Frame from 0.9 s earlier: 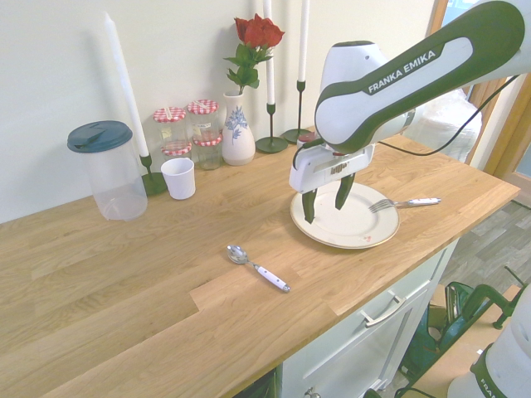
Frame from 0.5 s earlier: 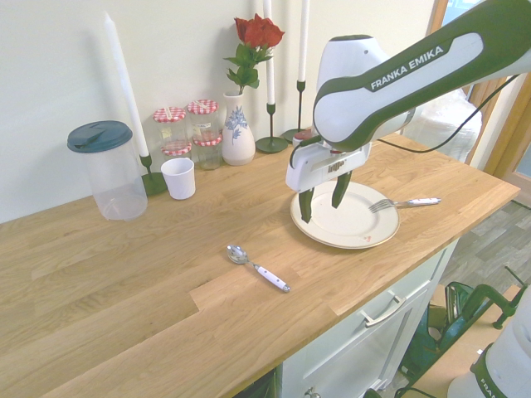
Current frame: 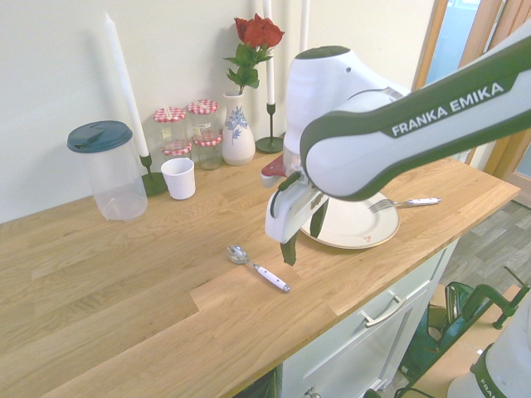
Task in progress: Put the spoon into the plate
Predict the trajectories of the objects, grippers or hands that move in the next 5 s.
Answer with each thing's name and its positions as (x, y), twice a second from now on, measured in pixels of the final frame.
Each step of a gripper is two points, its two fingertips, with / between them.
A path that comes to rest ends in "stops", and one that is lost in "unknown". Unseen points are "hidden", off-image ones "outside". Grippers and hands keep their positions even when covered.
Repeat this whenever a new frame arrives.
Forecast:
white-handled spoon: (257, 268) (257, 268) (256, 269) (255, 270) (253, 272) (253, 260) (257, 216) (302, 173) (355, 173) (354, 197) (358, 197)
robot gripper: (291, 265)/(314, 237) (272, 295)/(300, 265) (265, 293)/(287, 270) (259, 288)/(274, 273) (256, 283)/(262, 277) (256, 271)/(263, 265) (259, 222)/(266, 216) (302, 176)/(308, 172) (355, 176)/(362, 172) (354, 199)/(361, 195) (356, 201)/(363, 197)

